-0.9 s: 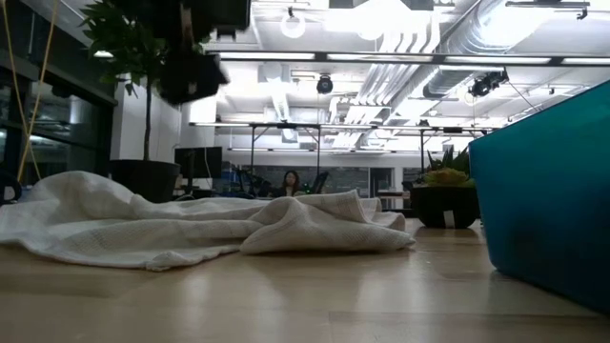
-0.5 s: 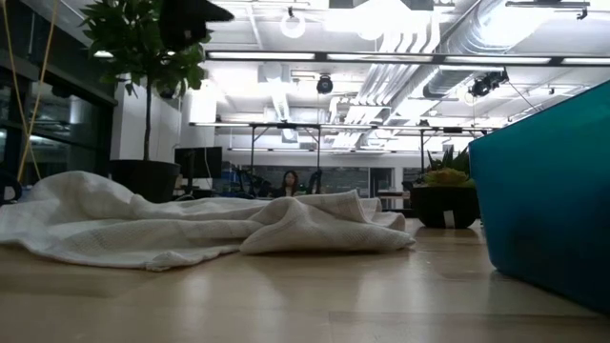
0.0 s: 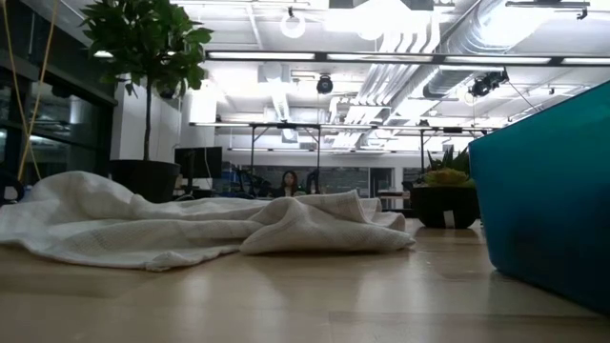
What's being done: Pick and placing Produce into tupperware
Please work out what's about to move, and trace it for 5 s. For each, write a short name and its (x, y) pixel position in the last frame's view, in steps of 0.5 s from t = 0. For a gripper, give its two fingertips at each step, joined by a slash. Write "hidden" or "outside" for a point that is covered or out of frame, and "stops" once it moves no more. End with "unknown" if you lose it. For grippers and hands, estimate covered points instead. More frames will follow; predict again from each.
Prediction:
robot's left gripper: outside outside outside outside outside outside (134, 8)/outside (134, 39)/outside (134, 48)/outside stops

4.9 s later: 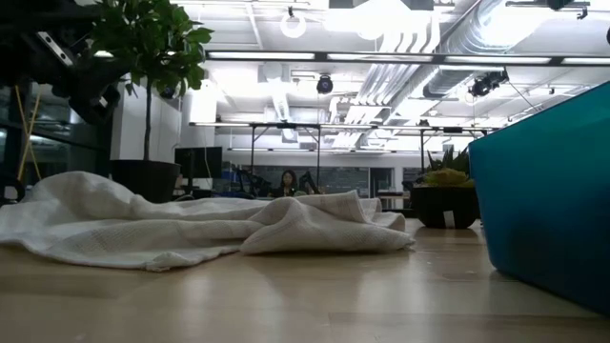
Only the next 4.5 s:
robot's right gripper: outside outside outside (541, 15)/(519, 31) (515, 57)/(498, 68) (506, 63)/(492, 76) stops

